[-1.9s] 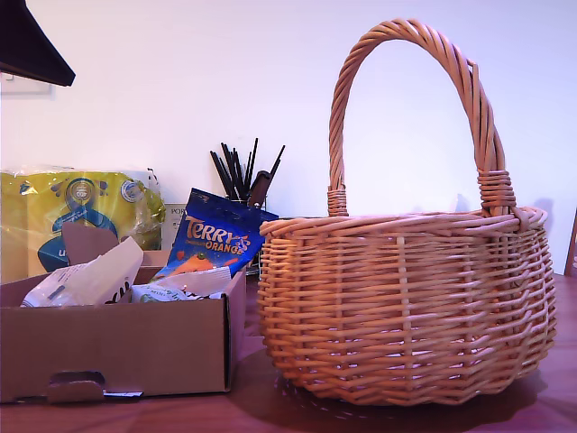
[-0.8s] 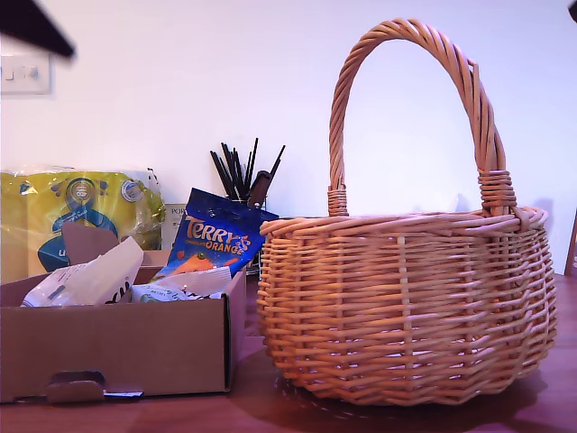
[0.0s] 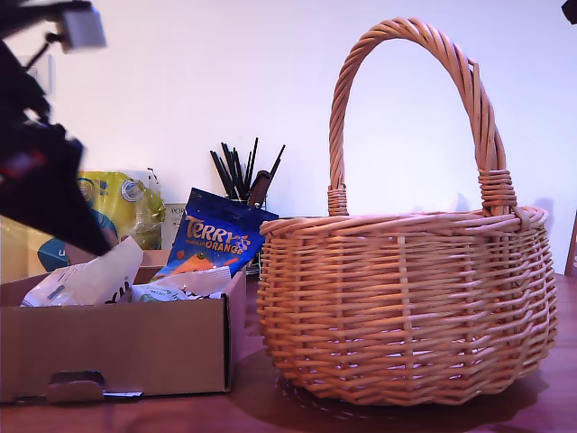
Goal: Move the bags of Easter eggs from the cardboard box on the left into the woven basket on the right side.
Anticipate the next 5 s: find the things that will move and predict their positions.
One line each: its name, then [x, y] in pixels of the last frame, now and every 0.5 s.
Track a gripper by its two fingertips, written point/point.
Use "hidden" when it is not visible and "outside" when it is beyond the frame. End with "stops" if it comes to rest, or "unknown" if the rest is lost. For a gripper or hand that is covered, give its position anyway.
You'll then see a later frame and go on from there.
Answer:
white Easter egg bag: [88, 281] [92, 281] [95, 275] [98, 252] [124, 218] [275, 111] [369, 147] [415, 166] hidden hidden hidden
left gripper: [108, 253]/[100, 242] [115, 293]/[110, 279] [119, 296]/[117, 287] [126, 245]/[124, 238] [154, 186]/[153, 180] [286, 46]/[281, 45] [378, 95]/[372, 94] [426, 118]/[411, 120] [422, 122]/[394, 131] [357, 150]/[343, 147] [174, 73]/[169, 72]

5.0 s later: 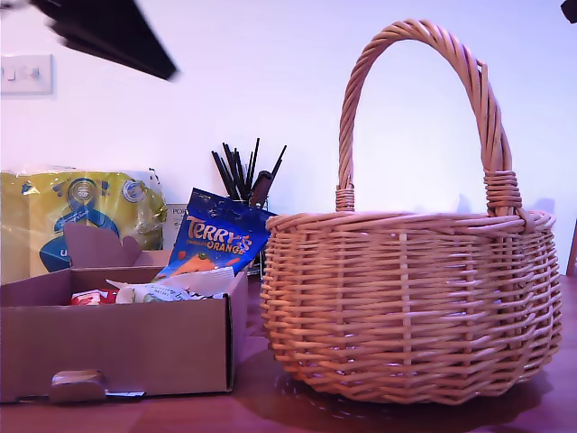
white and green Easter egg bag: [173, 298] [173, 298] [173, 298] [176, 299] [178, 302] [174, 280] [181, 206] [245, 151] [303, 161] hidden hidden
left gripper: [174, 73]/[169, 72] [138, 184]/[133, 179] [146, 267]/[147, 244] [146, 317]/[152, 291] [149, 316]/[152, 301] [144, 277]/[147, 269] [155, 186]/[154, 181] [225, 114]/[219, 112] [304, 96]/[296, 97] [334, 135]/[321, 134] [192, 166]/[187, 162]
right gripper: [563, 9]/[571, 22] [562, 8]/[570, 21] [562, 8]/[570, 21] [557, 2]/[562, 6] [556, 0]/[560, 3] [555, 1]/[561, 6] [554, 1]/[561, 8] [554, 1]/[560, 7] [553, 0]/[558, 6] [546, 2]/[554, 13] [546, 2]/[554, 13]

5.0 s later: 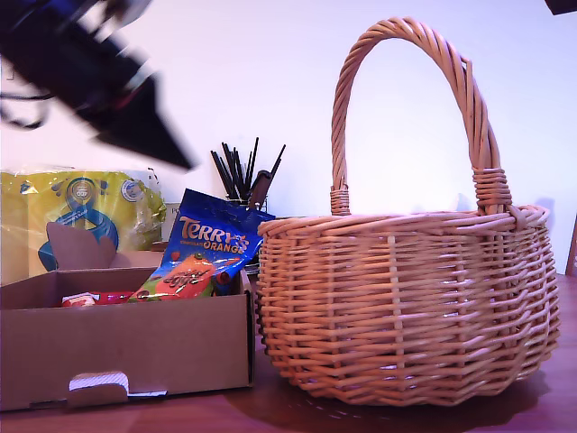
blue Terry's mini eggs bag: [201, 257] [201, 257] [201, 257] [202, 252] [203, 259] [208, 234] [216, 185] [224, 135] [338, 132] [406, 156] [434, 163]
woven wicker basket: [408, 271] [408, 271] [408, 271] [408, 271] [408, 271] [408, 271] [409, 271] [409, 271] [416, 270] [419, 270] [424, 271]
left gripper: [192, 167]/[187, 162] [195, 162]/[190, 158] [203, 196]/[198, 193] [200, 244]/[192, 233] [201, 282]/[194, 266] [208, 262]/[199, 247] [217, 203]/[203, 197] [226, 144]/[208, 146] [329, 119]/[309, 131] [393, 142]/[371, 150] [430, 142]/[390, 161]
right gripper: [546, 2]/[554, 13] [546, 2]/[554, 13] [541, 4]/[551, 18] [538, 6]/[547, 22] [536, 5]/[545, 21] stops

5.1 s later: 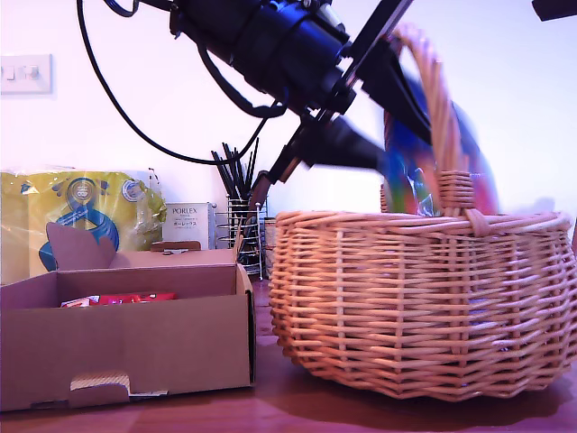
blue Terry's mini eggs bag: [437, 164] [416, 208] stops
red and cream Easter egg bag: [120, 315] [120, 315] [120, 315] [120, 315] [120, 315] [120, 315] [120, 315] [118, 317] [117, 319] [126, 308] [141, 244]
left gripper: [435, 141]/[391, 163] [405, 172]/[369, 204] [280, 165]/[265, 176] [177, 170]/[169, 173] [72, 188]/[67, 190] [92, 273]/[88, 269] [107, 293]/[105, 286] [109, 327]/[107, 315] [115, 338]/[113, 327] [113, 318]/[110, 312] [132, 232]/[126, 227]

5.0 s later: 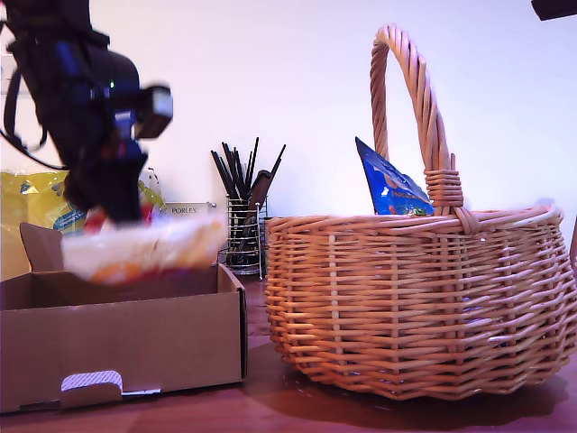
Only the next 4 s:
blue Terry's mini eggs bag: [414, 210] [430, 213] [447, 217] [447, 225] [438, 227] stops
red and cream Easter egg bag: [141, 244] [255, 212] [369, 179] [396, 213] [393, 226] stops
left gripper: [132, 232]/[126, 227] [237, 201]/[230, 199] [341, 171]/[334, 172] [370, 228]/[354, 229] [369, 223]/[337, 224] [293, 185]/[273, 187] [232, 148]/[226, 151] [149, 82]/[144, 86] [85, 45]/[79, 49]
right gripper: [532, 3]/[541, 19] [532, 3]/[541, 19] [533, 4]/[542, 20] [533, 4]/[542, 21] [533, 5]/[542, 21] [536, 10]/[545, 25] [550, 17]/[558, 31] [572, 12]/[575, 21] outside

